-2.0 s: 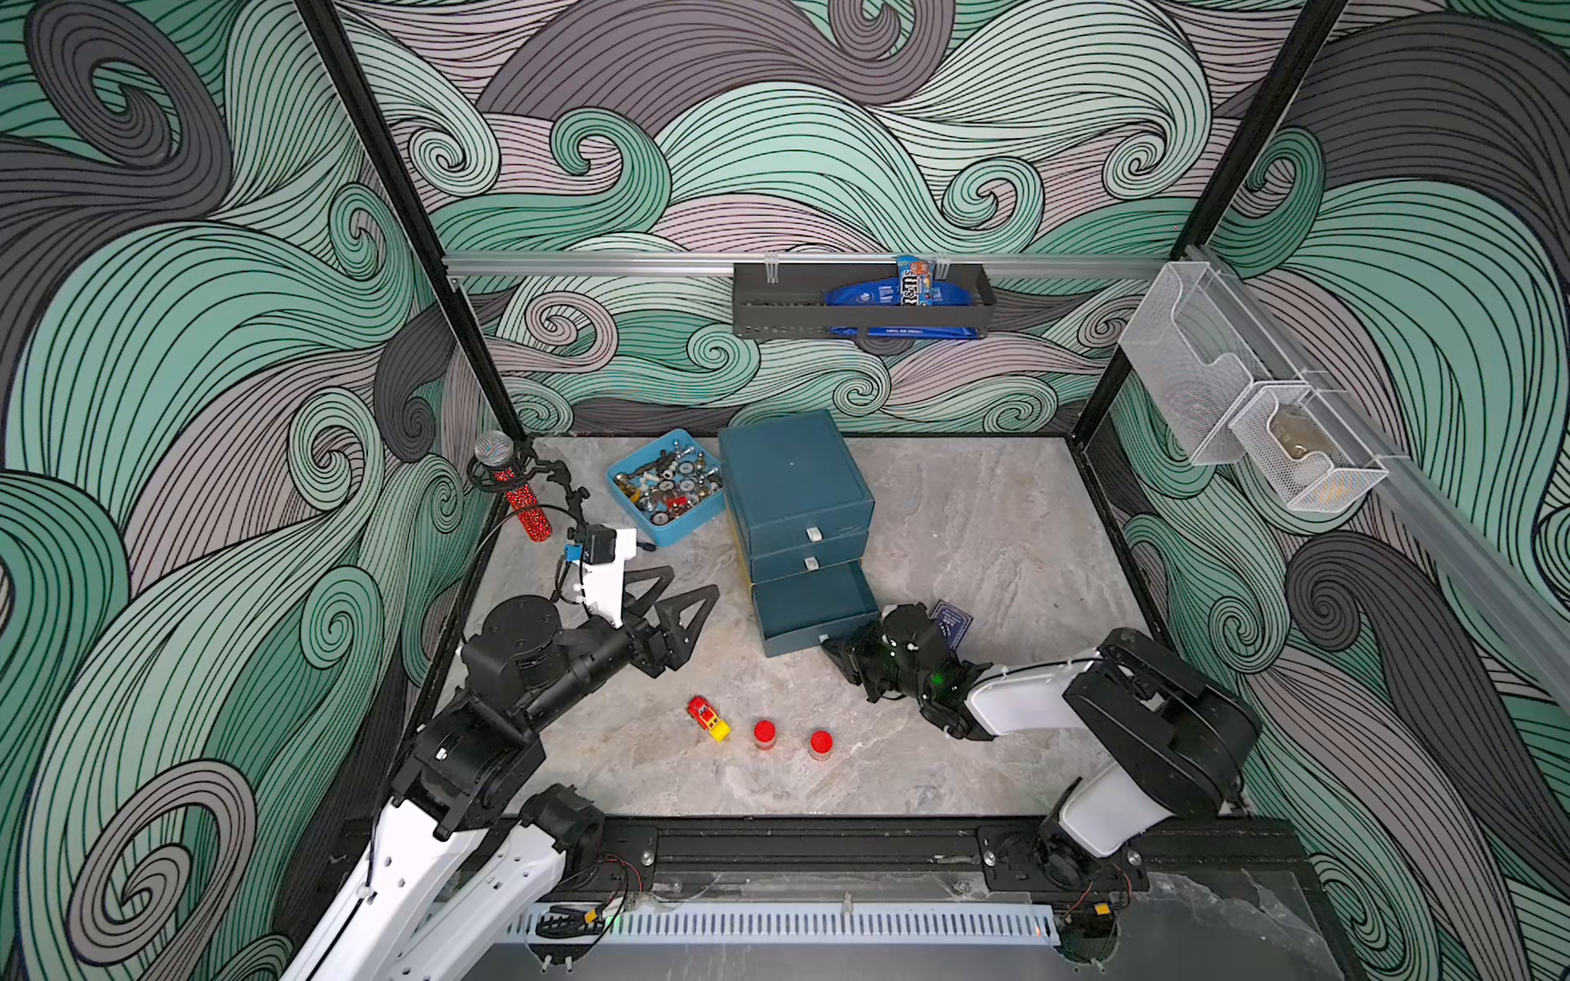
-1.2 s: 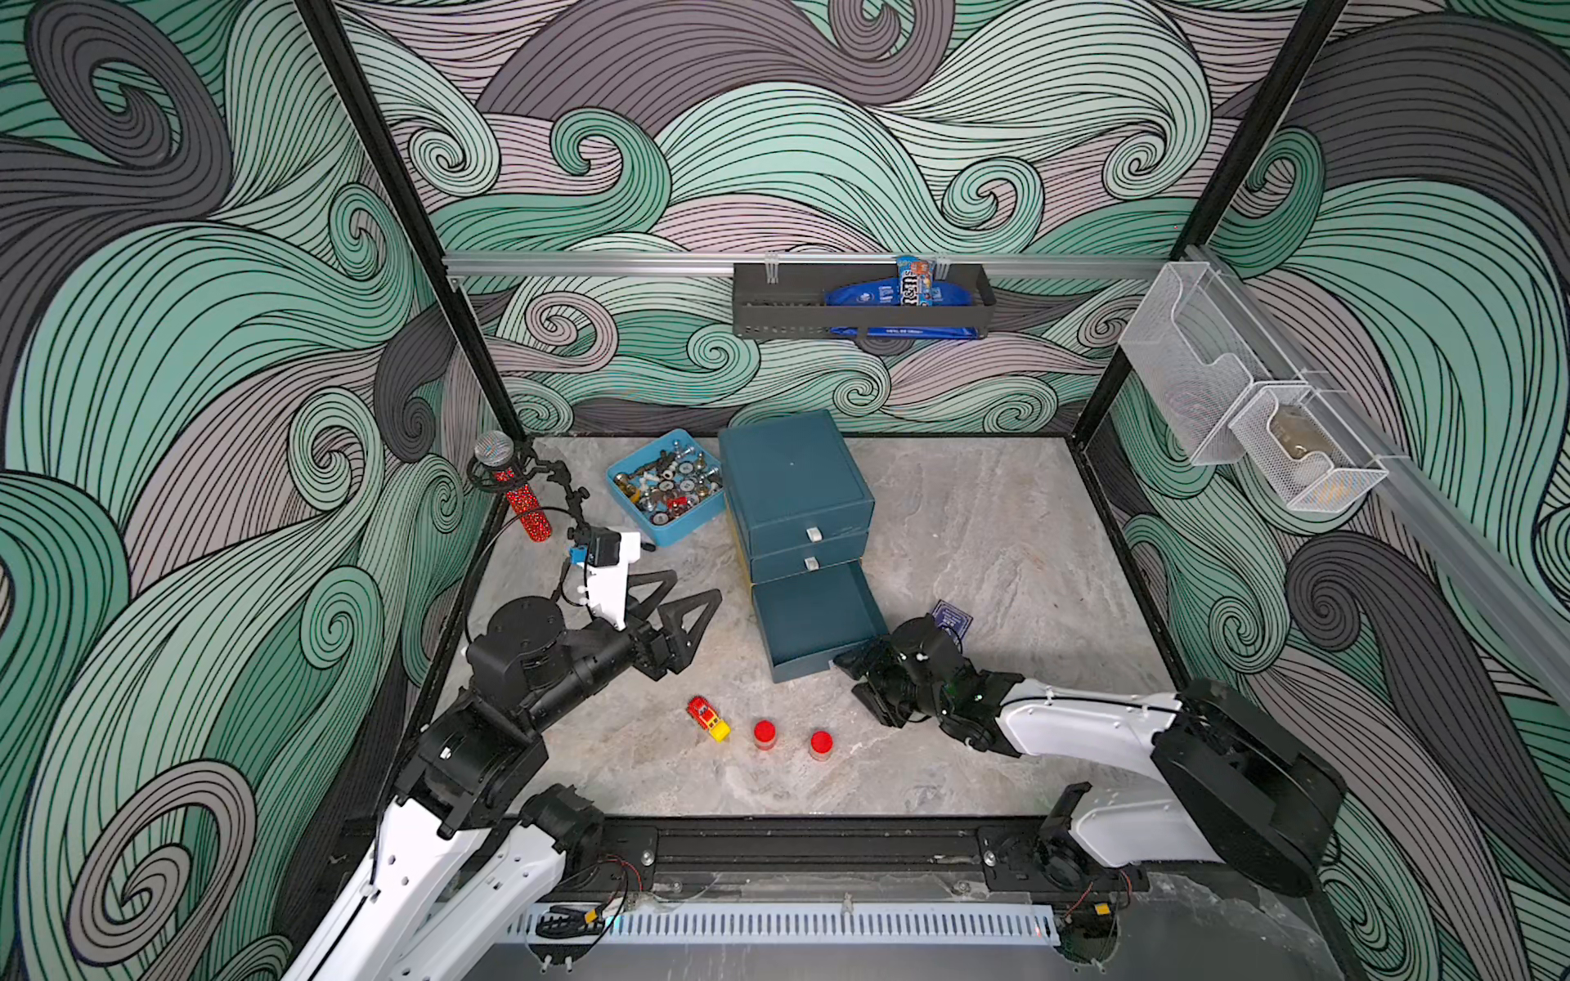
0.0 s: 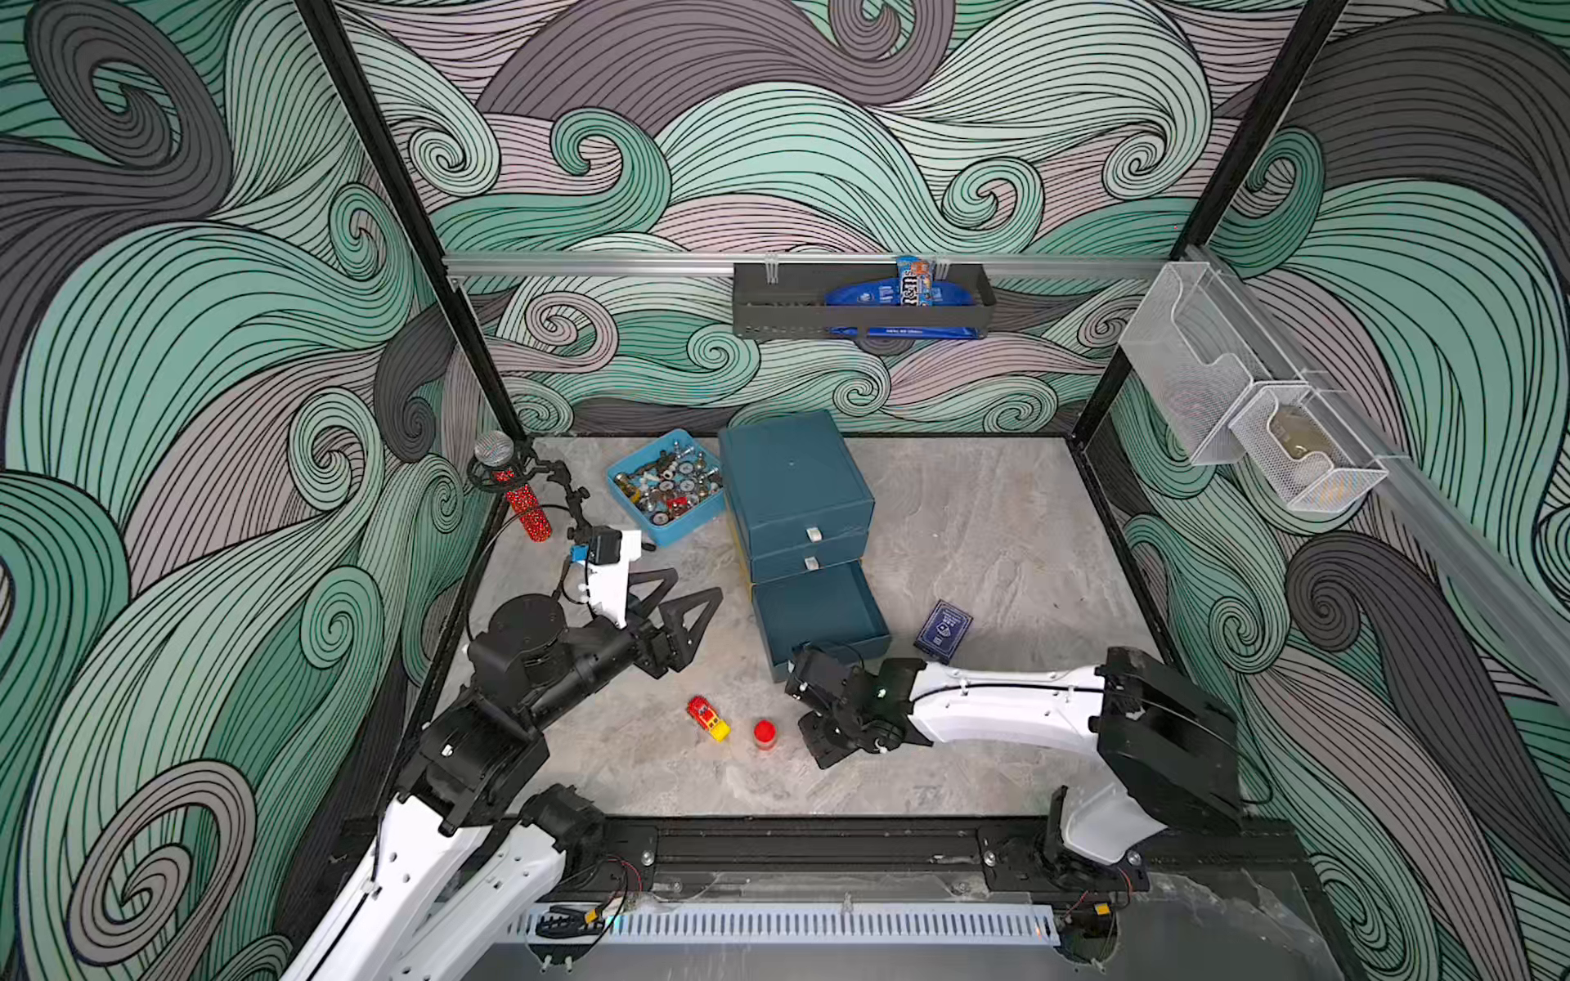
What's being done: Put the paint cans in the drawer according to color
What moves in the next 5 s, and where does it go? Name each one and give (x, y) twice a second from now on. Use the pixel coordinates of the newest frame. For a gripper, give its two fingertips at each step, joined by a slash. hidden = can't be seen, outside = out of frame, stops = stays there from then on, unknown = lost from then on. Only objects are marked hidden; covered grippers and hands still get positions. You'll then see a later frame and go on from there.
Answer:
red paint can: (763, 736) (763, 736) (763, 736) (763, 736) hidden hidden hidden hidden hidden (812, 639) (812, 638)
right gripper: (812, 750)/(819, 728) (826, 671)/(840, 660) (830, 622)/(853, 624) (798, 662)/(824, 673) (753, 737)/(773, 742) (746, 741)/(768, 728) (775, 667)/(794, 665) (796, 626)/(817, 630) (799, 633)/(823, 635) (817, 640)/(840, 646) (854, 673)/(863, 683)

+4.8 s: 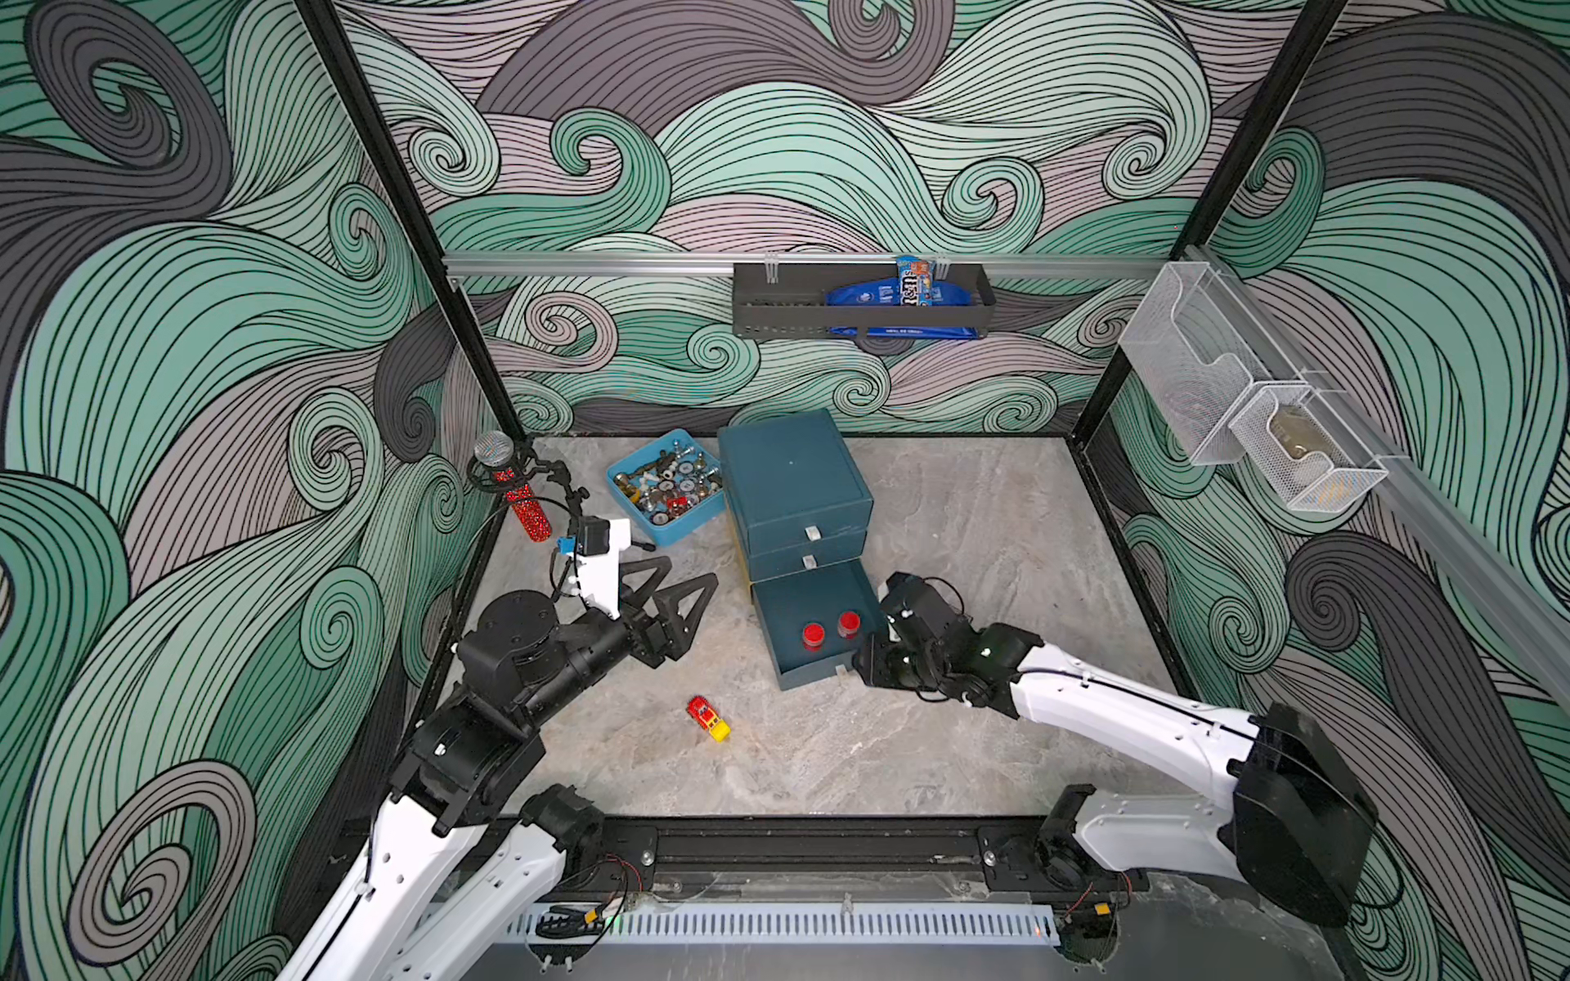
teal drawer: (822, 625) (822, 625) (822, 625) (820, 621) (812, 596) (800, 559) stops
red paint can: (849, 625) (849, 625) (849, 625) (847, 621) (836, 591) hidden hidden hidden hidden hidden hidden
red paint can: (812, 638) (812, 638) (812, 638) (810, 632) (802, 601) hidden hidden hidden hidden hidden hidden
left gripper: (670, 559)/(716, 576) (675, 559)/(721, 576) (675, 559)/(721, 576) (675, 561)/(721, 576) (672, 562)/(719, 579) (672, 564)/(716, 579) (672, 564)/(716, 579) (672, 567)/(716, 581) (672, 567)/(716, 581) (662, 554)/(707, 563) (648, 538)/(695, 541)
right gripper: (856, 665)/(866, 677) (849, 689)/(856, 697) (840, 677)/(847, 682) (835, 666)/(842, 671) (827, 630)/(834, 635) (812, 594)/(822, 598) (815, 591)/(824, 591) (809, 579)/(819, 581) (807, 574)/(817, 579) (885, 568)/(912, 564) (982, 560)/(1030, 546)

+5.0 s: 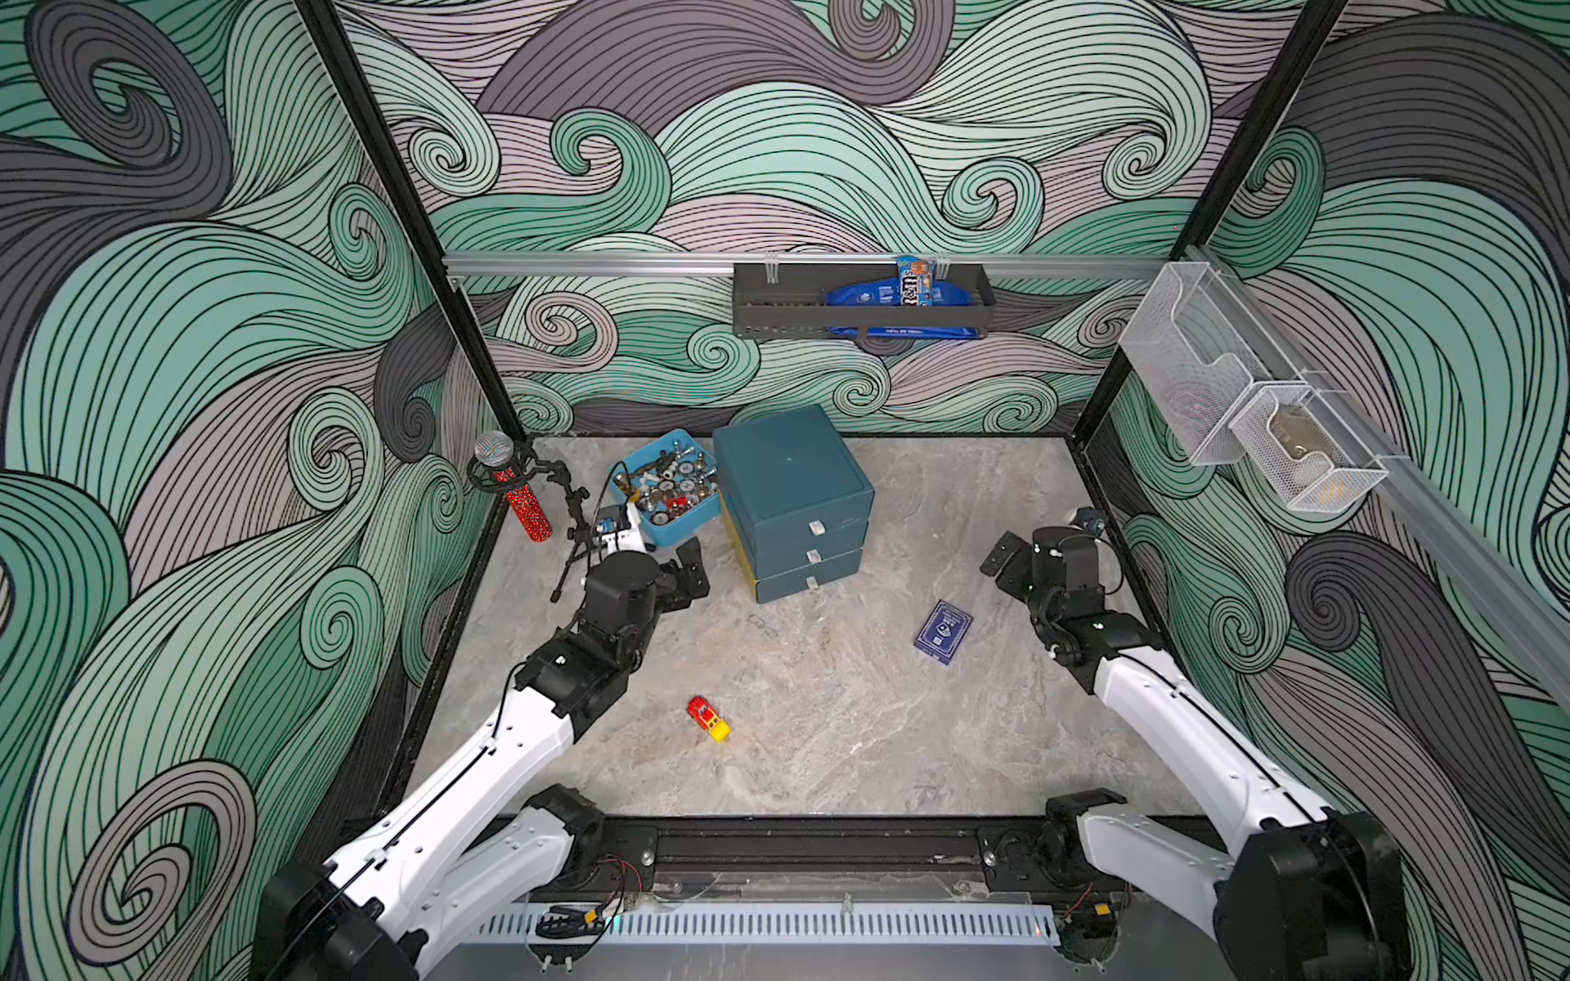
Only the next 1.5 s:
left gripper: (648, 537)/(694, 540) (583, 568)/(654, 560) (562, 589)/(633, 579) (557, 571)/(628, 559)
right gripper: (989, 559)/(1038, 544) (1004, 588)/(1066, 594) (1011, 549)/(1079, 562) (1011, 549)/(1079, 562)

